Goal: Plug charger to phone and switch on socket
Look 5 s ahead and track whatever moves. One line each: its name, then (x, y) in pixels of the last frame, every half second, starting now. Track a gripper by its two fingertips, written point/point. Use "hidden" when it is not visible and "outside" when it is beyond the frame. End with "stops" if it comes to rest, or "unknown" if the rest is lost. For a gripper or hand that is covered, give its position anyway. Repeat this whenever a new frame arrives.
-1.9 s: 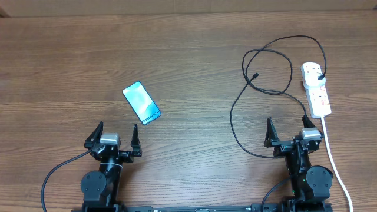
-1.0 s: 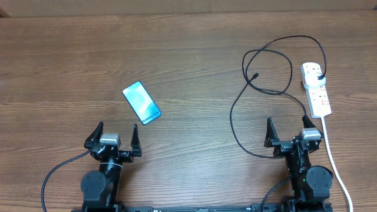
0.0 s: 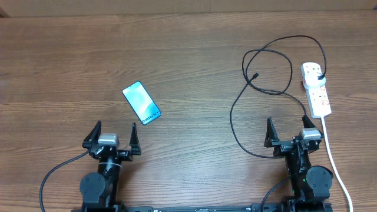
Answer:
robot's left gripper: (101, 122)/(133, 123) (79, 117)/(120, 120) (47, 113)/(101, 113) (71, 38)/(114, 41) (112, 92)/(143, 90) (118, 93)/(147, 86) (118, 88)/(143, 70) (126, 105)/(149, 87) (127, 110)/(148, 93) (126, 107)/(148, 91) (131, 113)/(153, 99)

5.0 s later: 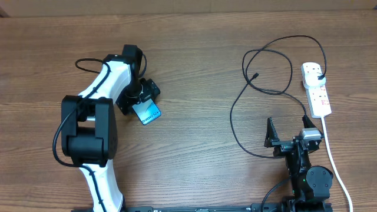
blue-screen smartphone: (141, 103) (141, 103) (147, 103) (152, 103) (156, 103) (162, 103) (182, 97) (196, 79) (199, 75) stops
robot's left gripper: (131, 113)/(153, 99) (130, 112)/(152, 98) (132, 109)/(150, 97) (138, 106)/(156, 98) (146, 110)/(164, 103) (153, 106)/(171, 98) (177, 103)/(191, 90) (193, 83)/(201, 67) (196, 81)/(202, 65) stops
robot's right gripper: (271, 119)/(304, 117) (271, 119)/(304, 117) (271, 119)/(304, 117) (271, 119)/(304, 117) (271, 119)/(304, 117) (271, 119)/(304, 117) (271, 119)/(304, 117) (260, 123)/(288, 116) (261, 122)/(269, 123) (260, 117)/(278, 117) (217, 103)/(243, 99)

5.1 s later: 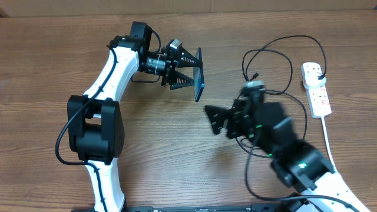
blue-screen smartphone: (199, 75) (199, 75) (199, 75) (199, 75) (198, 73) (208, 71) (254, 80) (246, 88) (226, 94) (206, 99) (195, 106)
robot's left gripper: (196, 80)/(202, 64) (196, 80)/(202, 64) (196, 81)/(202, 64) (196, 81)/(202, 64) (195, 80)/(200, 63) (192, 78)/(199, 56) (159, 88)/(168, 67) (148, 105)/(159, 98) (164, 107)/(169, 93) (182, 115)/(183, 92) (186, 112)/(186, 93)
robot's right gripper: (205, 108)/(233, 102) (192, 104)/(221, 96) (186, 89)/(207, 85) (189, 82)/(201, 79) (198, 78)/(200, 78) (205, 77)/(206, 77) (261, 87)/(261, 87) (241, 96)/(241, 96) (232, 95)/(232, 95) (209, 98)/(209, 98) (197, 107)/(197, 107)

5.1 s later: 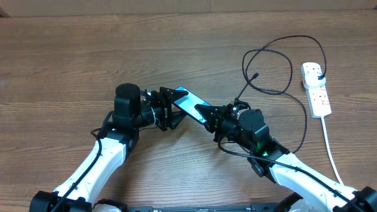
blue-screen smartphone: (194, 107) (193, 107) (191, 108) (189, 106) (180, 100) (176, 79) (186, 81) stops
black charger cable: (273, 90) (273, 90) (273, 90) (273, 90) (273, 90) (273, 90) (273, 90) (273, 90) (273, 90) (274, 91) (276, 97)
robot's left gripper: (187, 111)/(187, 93) (187, 106)/(187, 96) (188, 104)/(188, 99) (187, 102)/(187, 101) (173, 97)/(173, 96) (176, 71)/(176, 71) (187, 77)/(187, 77) stops
robot's right gripper: (197, 108)/(197, 108) (196, 109)/(196, 109) (194, 110)/(194, 110) (194, 108)/(194, 113) (202, 103)/(208, 114) (229, 99)/(244, 109) (240, 71)/(264, 81) (239, 77)/(252, 84) (242, 83)/(251, 88) (246, 89)/(246, 89) (250, 105)/(250, 105)

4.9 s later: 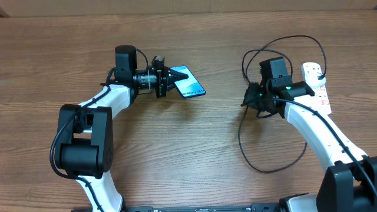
blue-screen smartphone: (186, 82) (186, 82) (182, 81) (165, 76) (166, 74) (174, 70) (186, 71) (196, 74) stops
black charger cable: (276, 97) (276, 103) (276, 103) (276, 103) (276, 103) (276, 102) (272, 102) (268, 102) (267, 100) stops
robot's left gripper: (188, 77)/(188, 77) (188, 77)/(188, 77) (187, 77)/(187, 76) (162, 69)/(162, 69) (165, 70)/(165, 70) (174, 66)/(174, 66) (194, 65)/(194, 64) (200, 68)/(200, 68) (200, 65)/(200, 65) (202, 66)/(202, 66) (202, 67)/(202, 67)
robot's right gripper: (250, 100)/(250, 100) (236, 127)/(251, 130) (228, 115)/(248, 117) (230, 123)/(242, 123) (236, 123)/(236, 123) (231, 122)/(231, 122) (225, 132)/(225, 132) (210, 125)/(210, 125) (206, 118)/(206, 118) stops

